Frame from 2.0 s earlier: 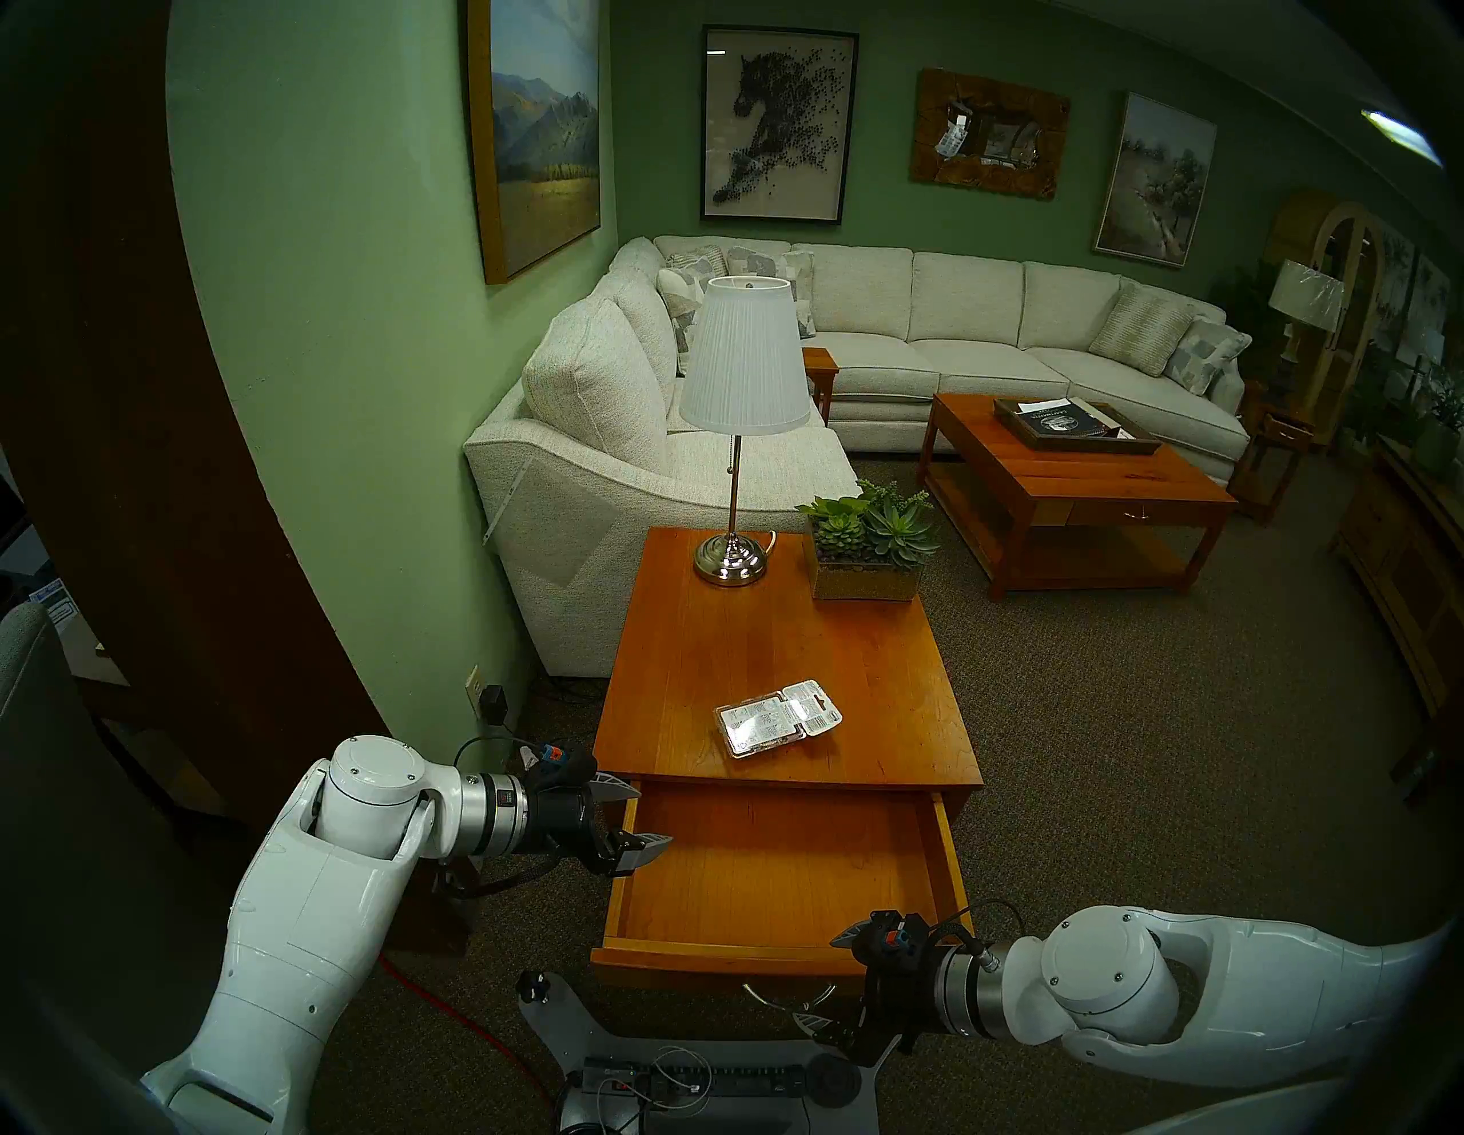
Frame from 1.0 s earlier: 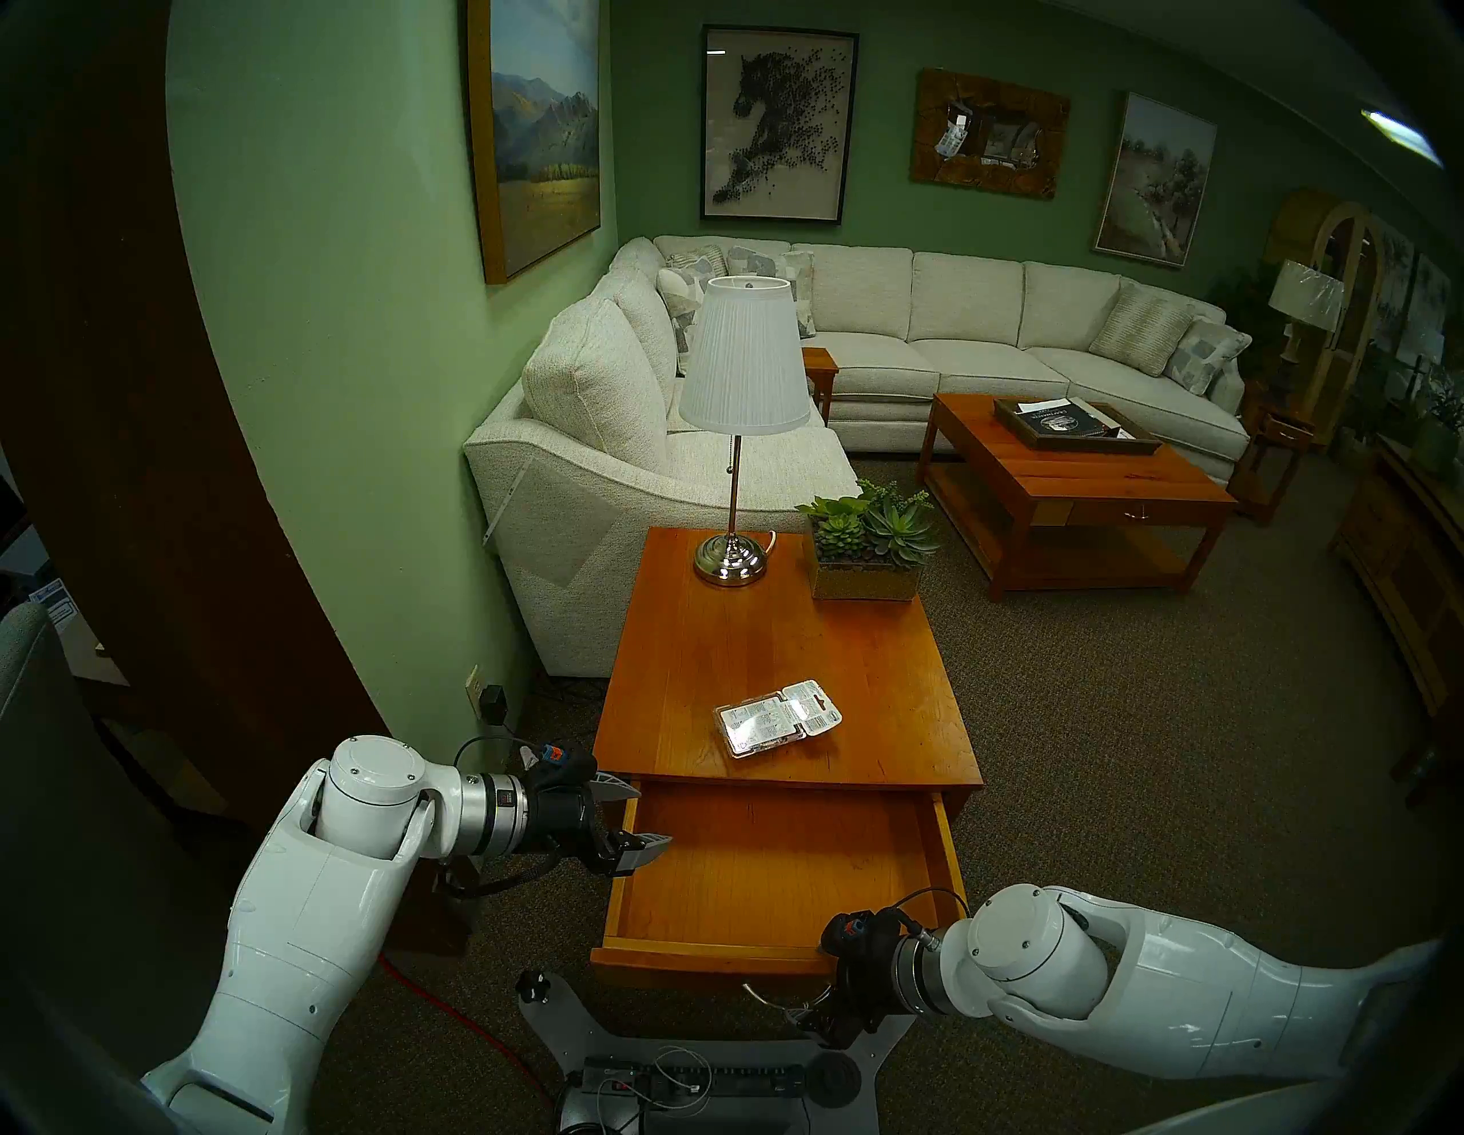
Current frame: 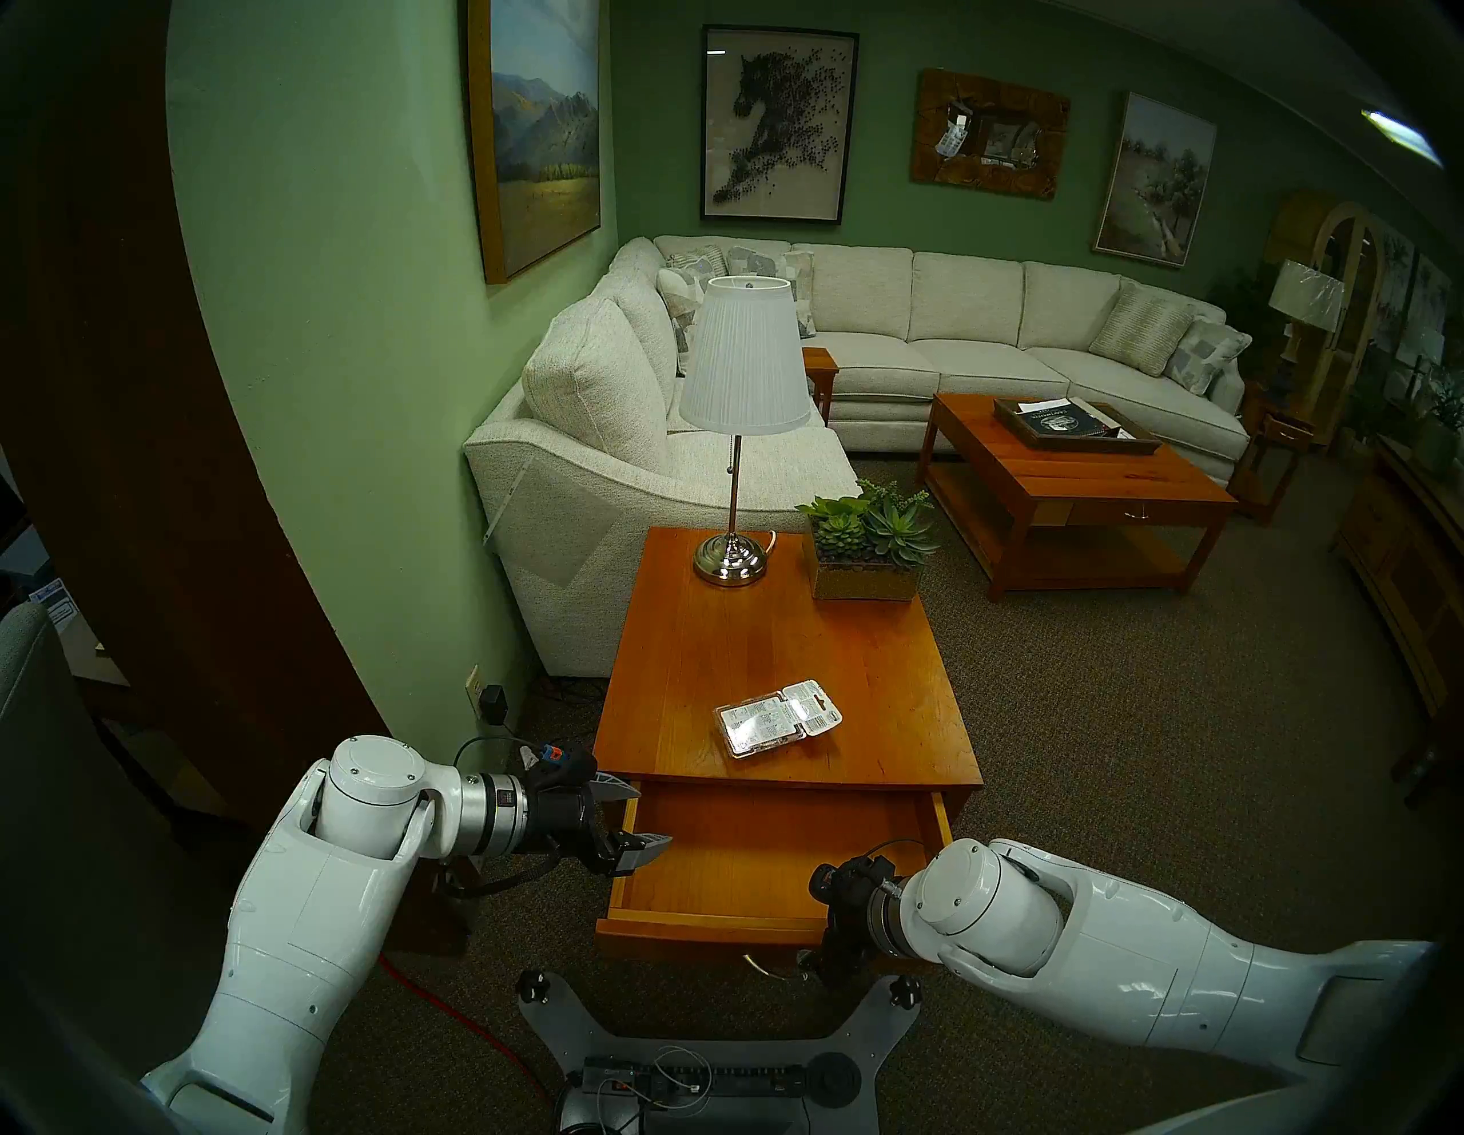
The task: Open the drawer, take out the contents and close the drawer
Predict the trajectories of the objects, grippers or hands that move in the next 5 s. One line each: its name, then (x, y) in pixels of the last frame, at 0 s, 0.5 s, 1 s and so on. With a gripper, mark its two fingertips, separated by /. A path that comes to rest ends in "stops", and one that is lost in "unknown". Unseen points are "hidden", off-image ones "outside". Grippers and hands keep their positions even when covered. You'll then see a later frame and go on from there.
wooden drawer with metal handle: (782, 854) (782, 840) (783, 832) (784, 825) (785, 817) (785, 817) (785, 817) (785, 817) (785, 815) (785, 808) (785, 784)
robot's right gripper: (850, 893)/(821, 953) (854, 872)/(825, 932) (858, 846)/(829, 906) (868, 818)/(839, 878) (851, 817)/(821, 877) (842, 851)/(810, 915) (823, 874)/(793, 938) (812, 936)/(812, 938) (820, 939)/(820, 940) (830, 889)/(830, 890) (835, 846)/(834, 848)

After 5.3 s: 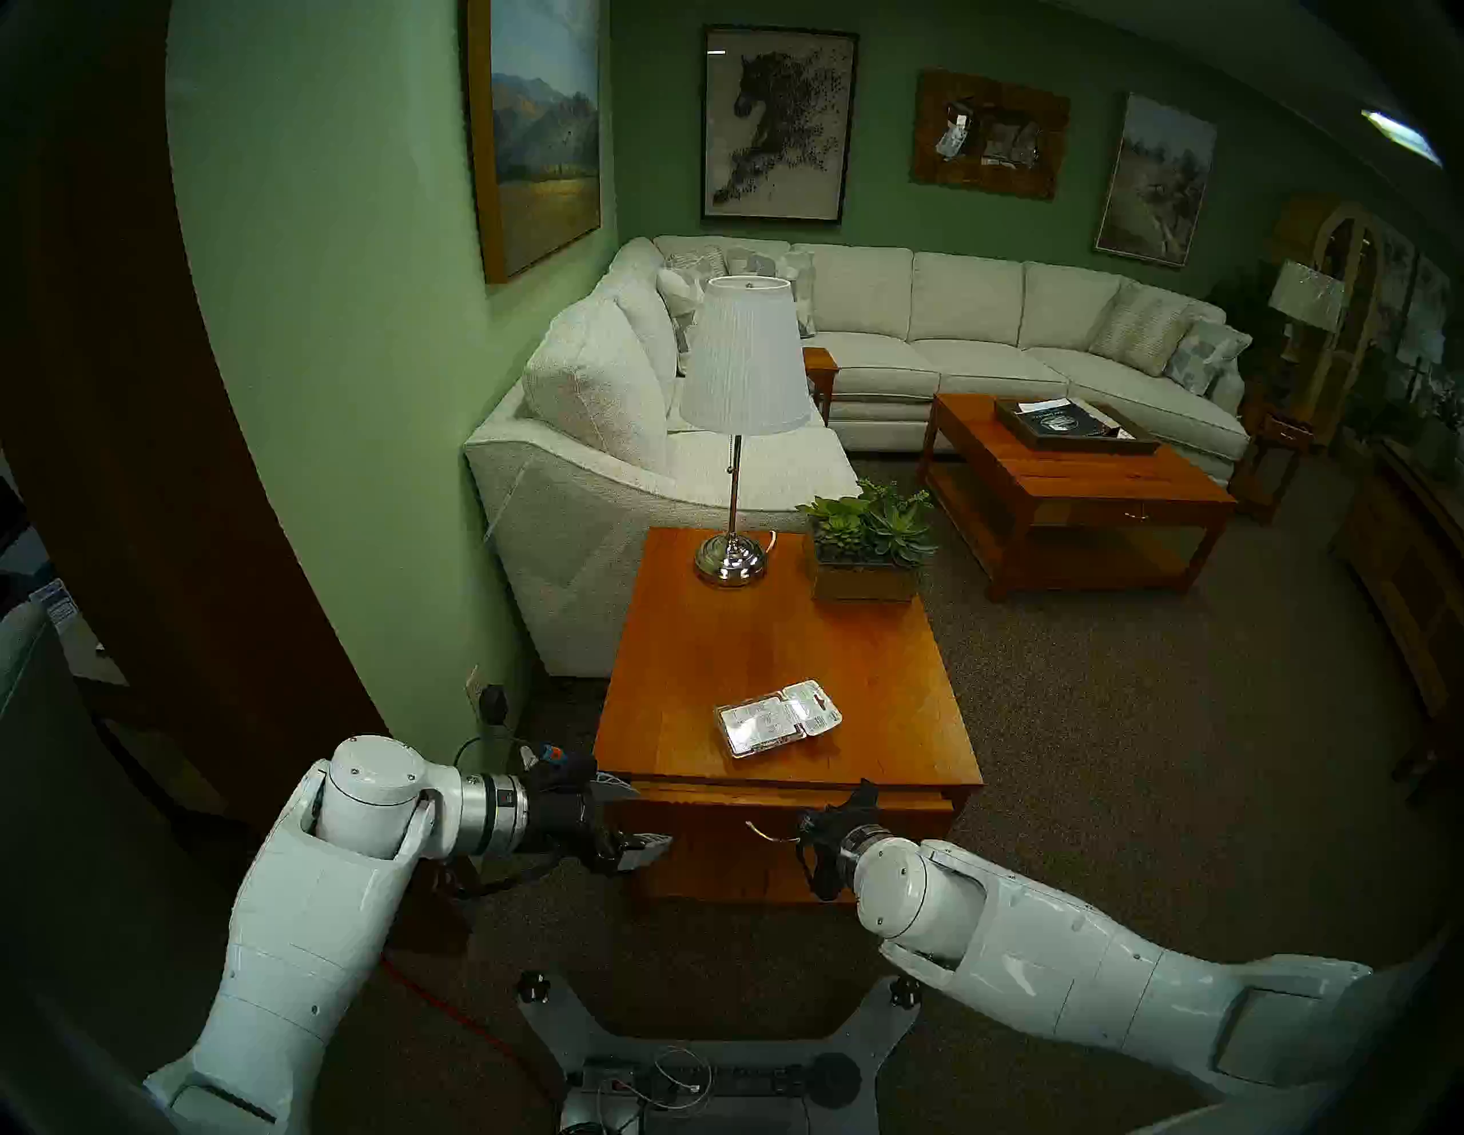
robot's right gripper: (830, 824)/(830, 826) (831, 799)/(830, 800) (847, 844)/(846, 846) (861, 857)/(860, 858) (849, 839)/(849, 841) (852, 821)/(851, 822) (849, 814)/(848, 815) (836, 813)/(836, 815) (832, 849)/(831, 850) (832, 823)/(818, 841) (865, 793)/(817, 847)

